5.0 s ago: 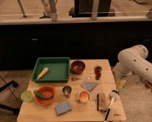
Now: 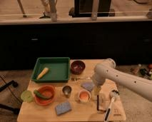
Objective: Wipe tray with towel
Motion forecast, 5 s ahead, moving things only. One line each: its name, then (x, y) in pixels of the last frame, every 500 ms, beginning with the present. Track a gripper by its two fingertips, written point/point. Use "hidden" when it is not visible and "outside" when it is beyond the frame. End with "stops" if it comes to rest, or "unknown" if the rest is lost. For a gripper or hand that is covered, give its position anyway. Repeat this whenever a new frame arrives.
robot's right gripper: (95, 94)/(91, 79) (95, 95)/(91, 81) (95, 96)/(90, 81) (94, 96)/(90, 82) (95, 97)/(90, 83) (94, 98)/(90, 84) (94, 97)/(90, 87) (93, 95)/(92, 92) (94, 91)/(93, 90) (94, 93)/(91, 88) (94, 95)/(89, 86)

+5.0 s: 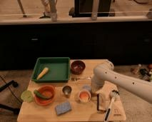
wooden block brush: (101, 102) (102, 102) (102, 103) (102, 103) (102, 103) (102, 104) (102, 104) (103, 104) stops
robot's right gripper: (94, 95)/(89, 86) (94, 95)/(88, 86) (94, 97)/(87, 84) (95, 98)/(87, 84) (96, 98)/(88, 85) (97, 99)/(88, 86) (97, 100)/(88, 87) (97, 101)/(88, 88) (97, 101)/(88, 88) (97, 102)/(88, 89) (96, 101)/(87, 88)

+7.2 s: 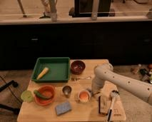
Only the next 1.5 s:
blue cloth towel: (90, 91) (90, 89) (90, 86) (90, 83)
robot's right gripper: (93, 92)/(92, 91) (93, 89)/(93, 88) (94, 86)/(94, 85) (95, 82)/(94, 81)

